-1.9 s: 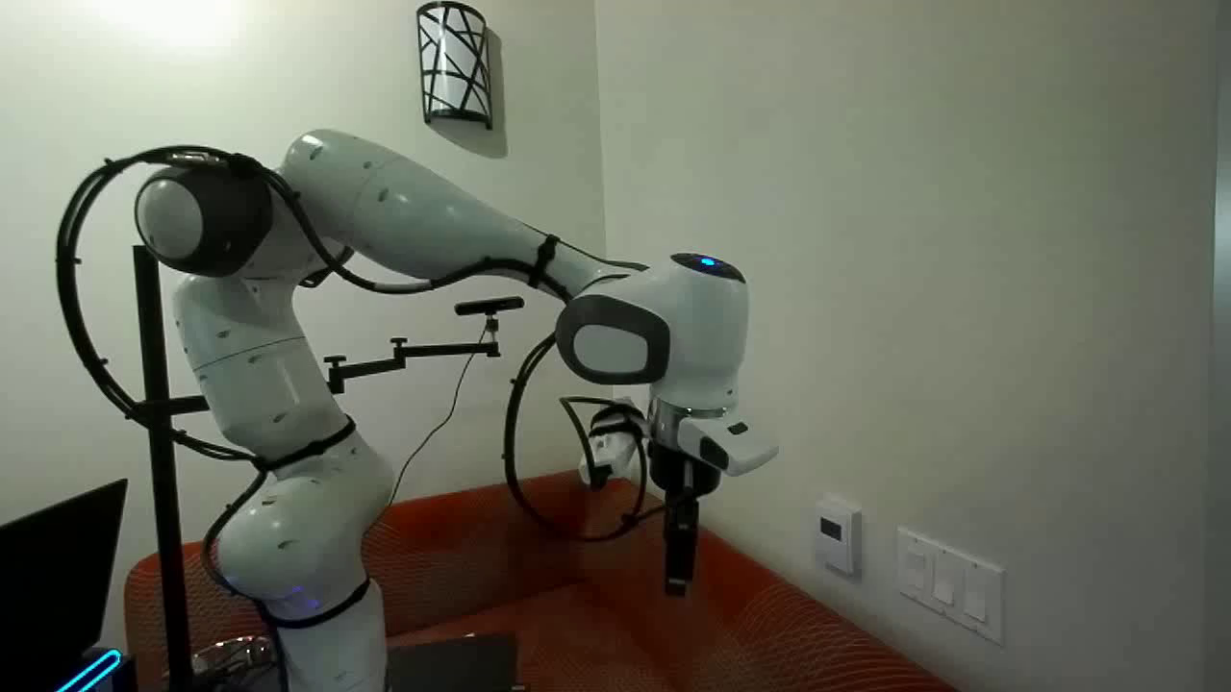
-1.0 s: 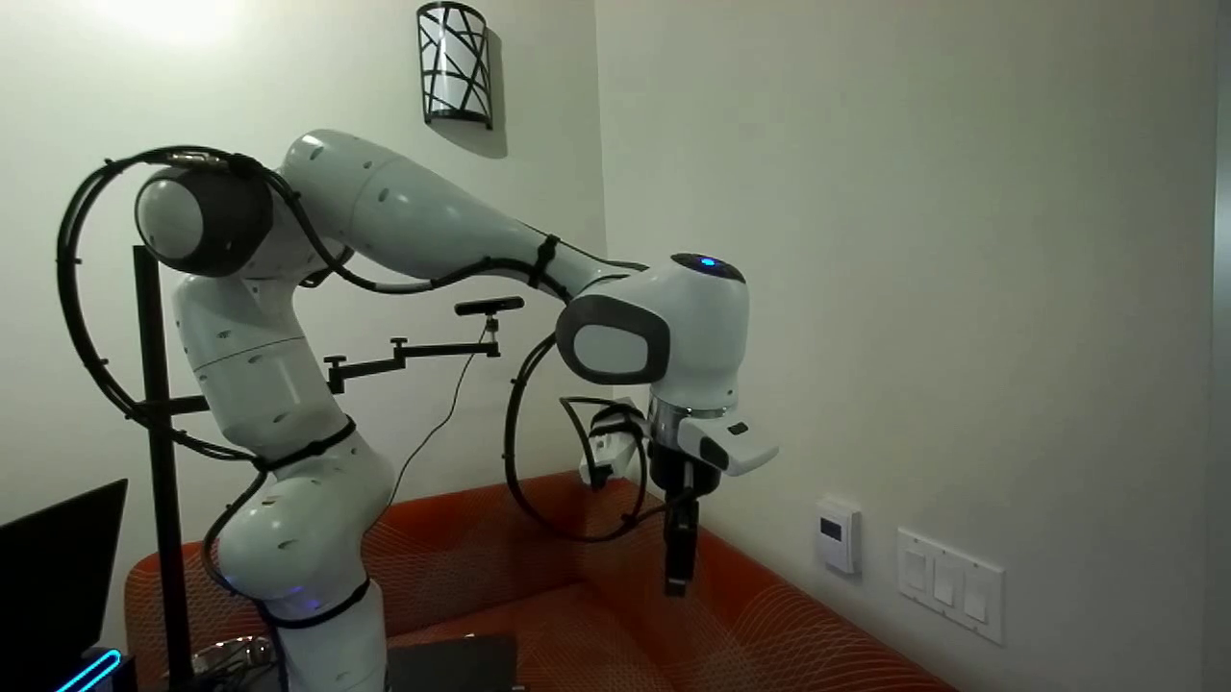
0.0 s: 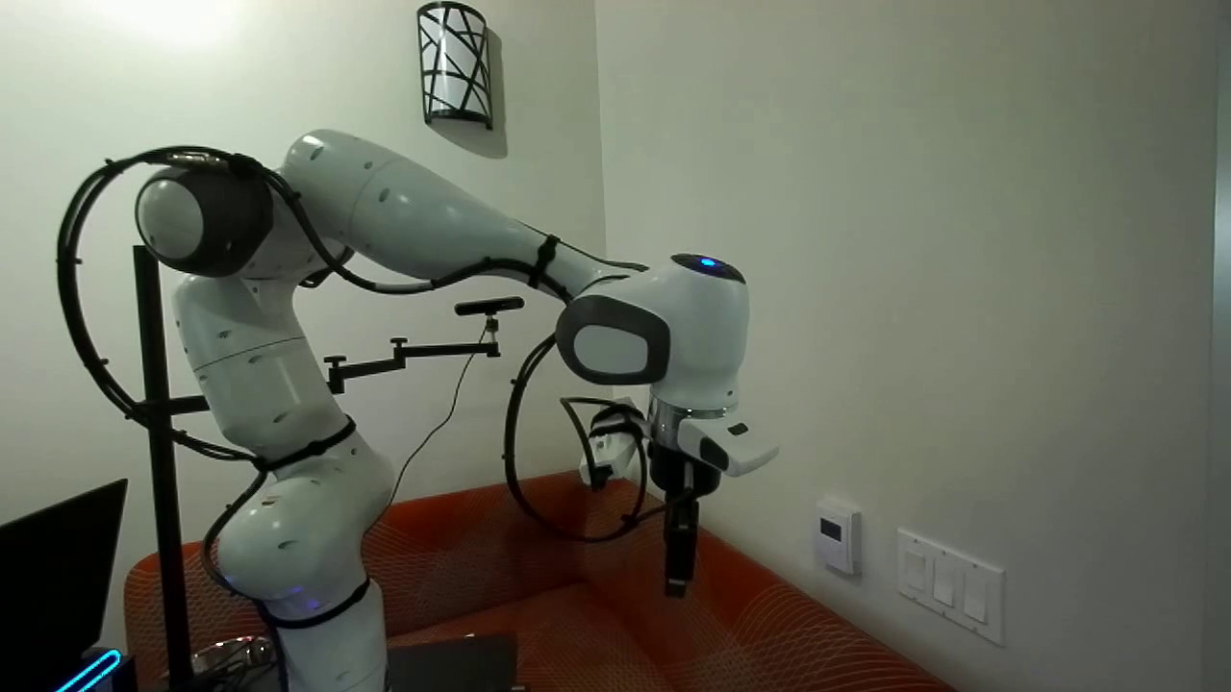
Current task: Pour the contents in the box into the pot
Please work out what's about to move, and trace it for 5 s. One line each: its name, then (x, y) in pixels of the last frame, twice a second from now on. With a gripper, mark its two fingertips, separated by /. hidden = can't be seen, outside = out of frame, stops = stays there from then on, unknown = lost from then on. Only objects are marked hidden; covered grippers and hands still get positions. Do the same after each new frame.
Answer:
gripper: (677, 592)/(676, 537) (677, 592)/(676, 537) (676, 601)/(675, 543) (676, 624)/(657, 557) (689, 671)/(642, 593) outside/(644, 650) outside outside outside outside outside

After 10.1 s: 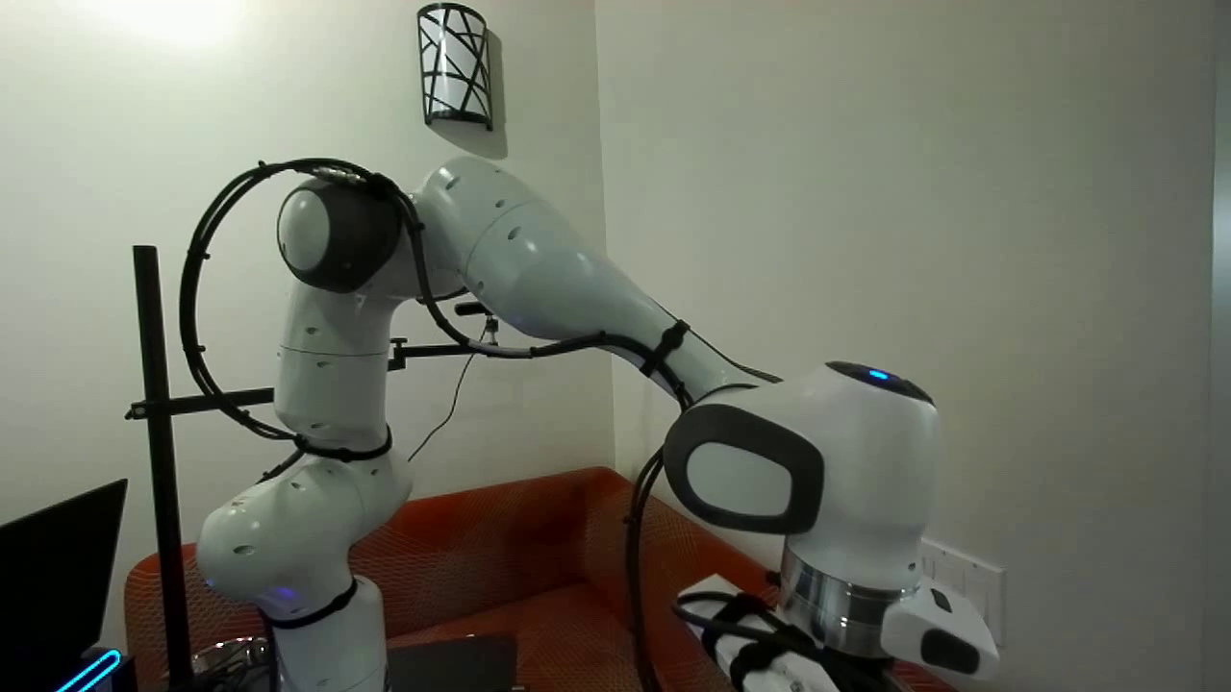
yellow cardboard box: hidden hidden (864, 673) (868, 668) (873, 663) (884, 660) (918, 661) (951, 662) (977, 659) (992, 650) (1015, 639)
gripper: outside outside (870, 680)/(826, 639) (896, 672)/(850, 631) (890, 677)/(841, 633) (901, 659)/(841, 623) (941, 651)/(873, 624) (994, 681)/(918, 657) (1010, 672)/(936, 652) (1024, 644)/(951, 632) (1054, 635)/(973, 627)

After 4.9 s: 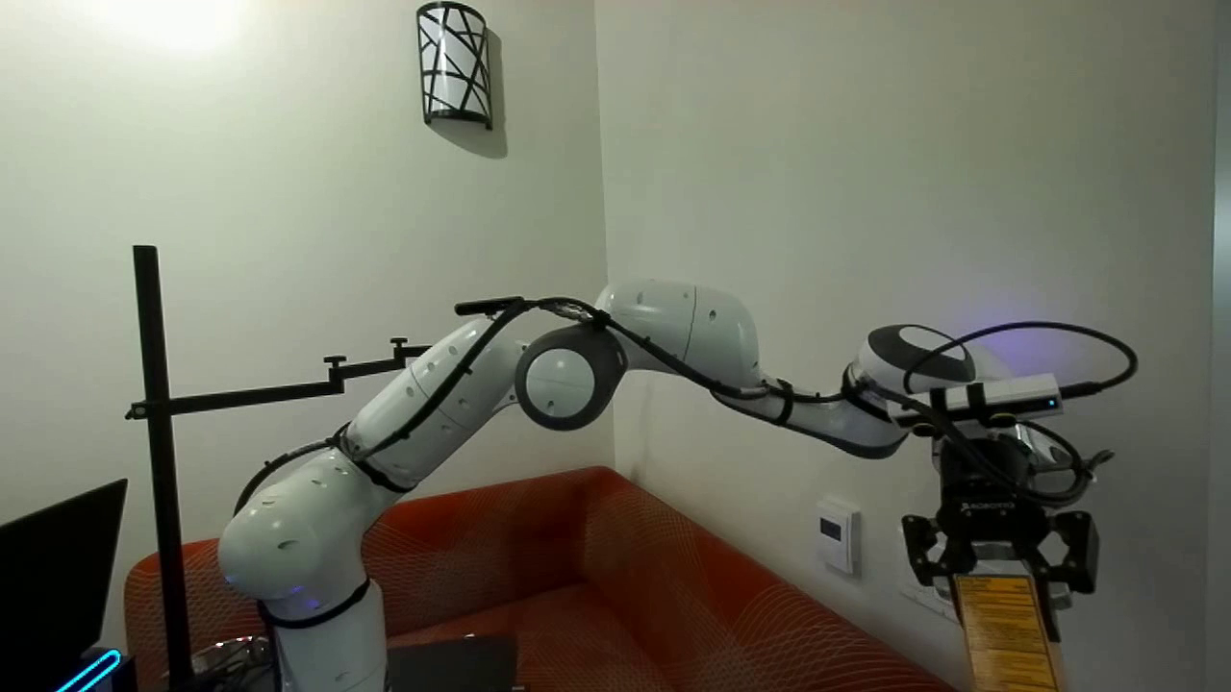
yellow cardboard box: (1012, 640) (1037, 630) (1043, 621) (1029, 627) (1016, 632) (1008, 636) (992, 639) (981, 630) (1009, 622) (1031, 620) (1031, 619)
gripper: (1049, 637)/(969, 628) (1072, 615)/(991, 612) (1066, 593)/(991, 593) (1058, 591)/(985, 592) (1040, 615)/(970, 611) (1036, 622)/(965, 617) (1018, 636)/(948, 626) (1007, 612)/(938, 603) (1040, 600)/(968, 598) (1052, 589)/(982, 594) (1040, 563)/(977, 574)

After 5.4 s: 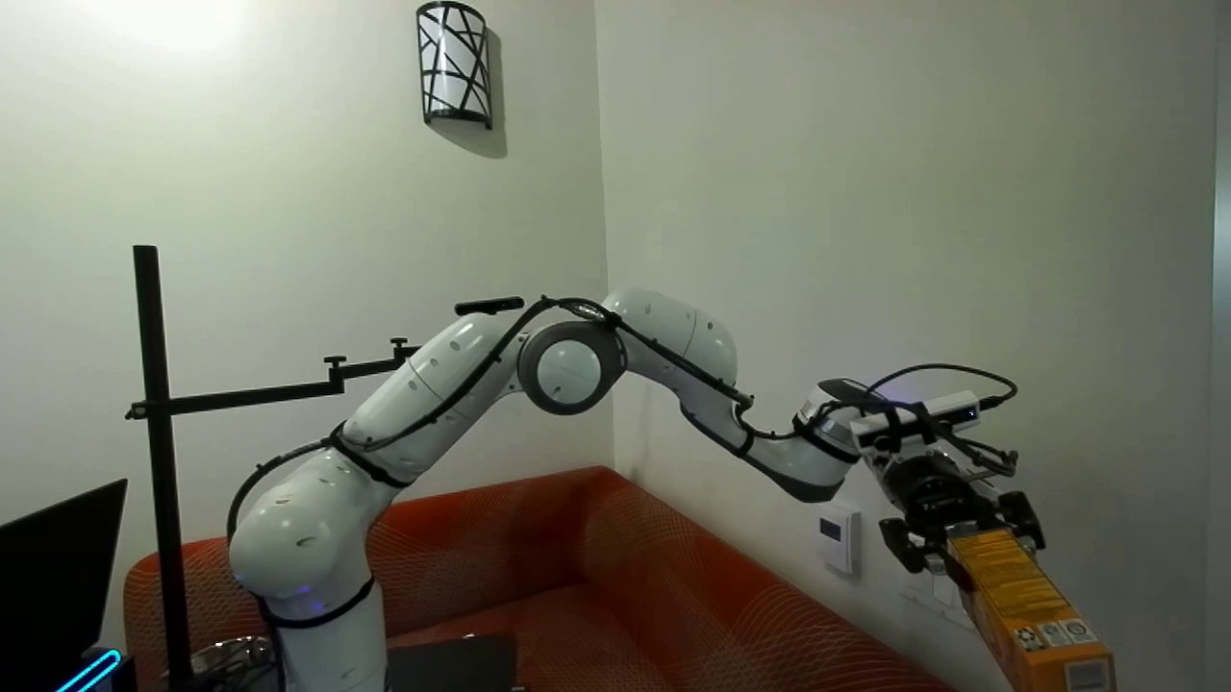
yellow cardboard box: (1031, 617) (1025, 620) (1016, 621) (1003, 619) (955, 623) (899, 617) (832, 637) hidden hidden hidden hidden
gripper: (1034, 575)/(971, 585) (1032, 581)/(967, 590) (1019, 585)/(954, 593) (1012, 584)/(948, 591) (984, 605)/(919, 606) (940, 579)/(872, 569) (845, 604)/(793, 575) outside/(739, 690) outside outside outside

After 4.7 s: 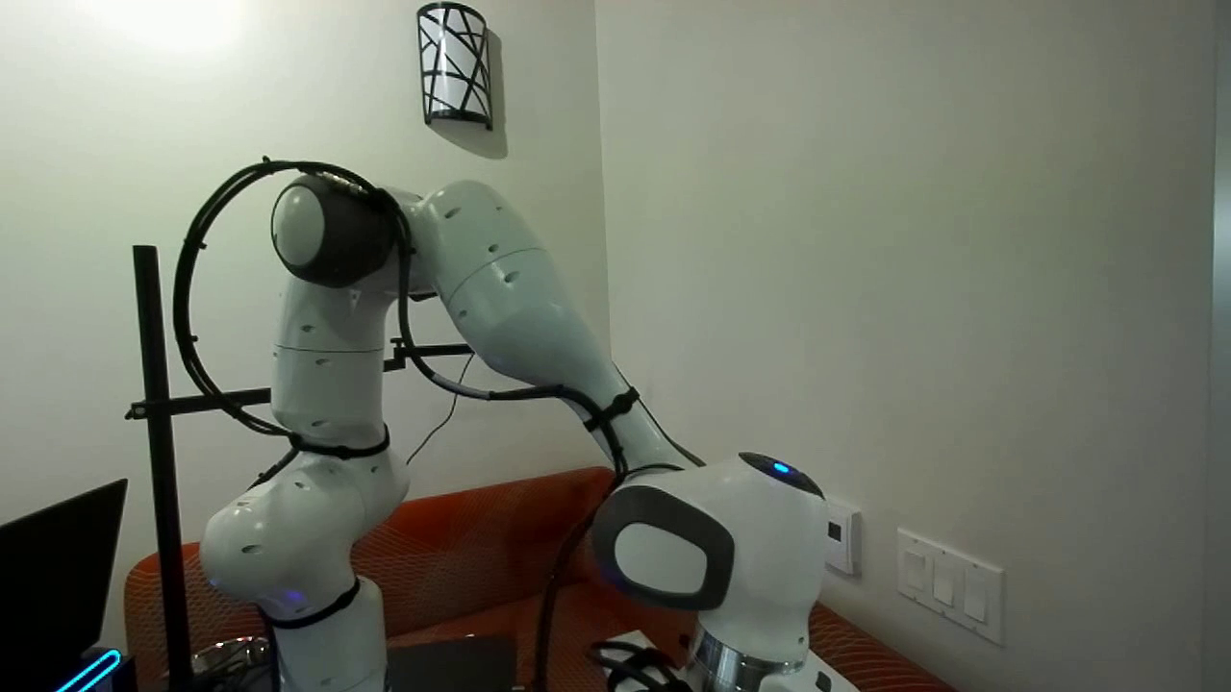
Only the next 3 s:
gripper: outside outside outside outside outside outside/(637, 679) (648, 663)/(631, 597)

